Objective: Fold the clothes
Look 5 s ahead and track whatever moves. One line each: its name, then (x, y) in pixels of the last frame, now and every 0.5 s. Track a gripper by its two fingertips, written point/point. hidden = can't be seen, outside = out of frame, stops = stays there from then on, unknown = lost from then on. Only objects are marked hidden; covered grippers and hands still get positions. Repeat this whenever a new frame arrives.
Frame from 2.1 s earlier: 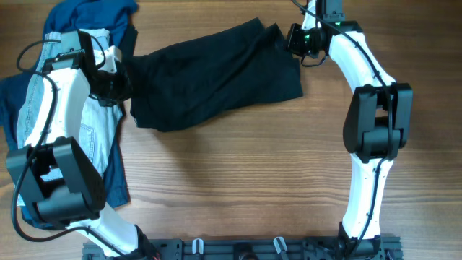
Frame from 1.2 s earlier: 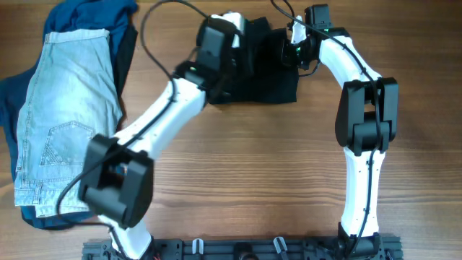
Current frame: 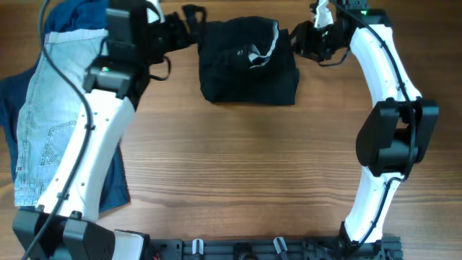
black shorts: (248, 62) (248, 61) (273, 57) (276, 60) (281, 61) (285, 61) (284, 63) (316, 57) (371, 58) (438, 74) (428, 62)
robot's left gripper: (172, 21)/(206, 12) (147, 43)/(179, 29) (147, 44)/(179, 30) (144, 45)/(177, 31) (146, 49)/(178, 34) stops
robot's right gripper: (283, 46)/(295, 52) (261, 54)/(262, 55) (310, 55)/(310, 55) (309, 57)/(327, 65) (302, 65)/(315, 67) (325, 74)/(325, 74) (313, 76)/(339, 83) (321, 84)/(322, 84) (398, 88)/(398, 88) (432, 110)/(432, 111) (387, 71)/(387, 72)

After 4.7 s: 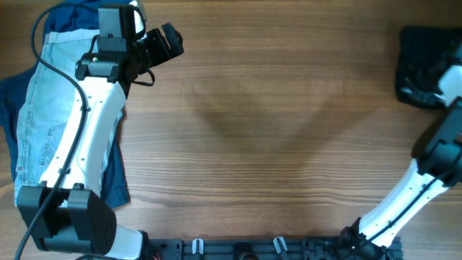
black shorts: (439, 67) (421, 59) (404, 50) (393, 45) stops
robot's left gripper: (149, 52)/(180, 38) (149, 49)/(180, 35) (149, 49)/(180, 35) (149, 49)/(180, 35) (149, 52)/(180, 38) (149, 52)/(180, 38) (149, 52)/(180, 38) (149, 52)/(180, 38) (147, 54)/(179, 40) (120, 103)/(154, 95) (125, 136)/(156, 132)
robot's right gripper: (414, 84)/(414, 84) (384, 70)/(384, 71) (373, 67)/(374, 67) (392, 25)/(401, 60) (345, 29)/(365, 42) (344, 33)/(380, 34) (325, 132)/(364, 123) (326, 136)/(365, 129) stops

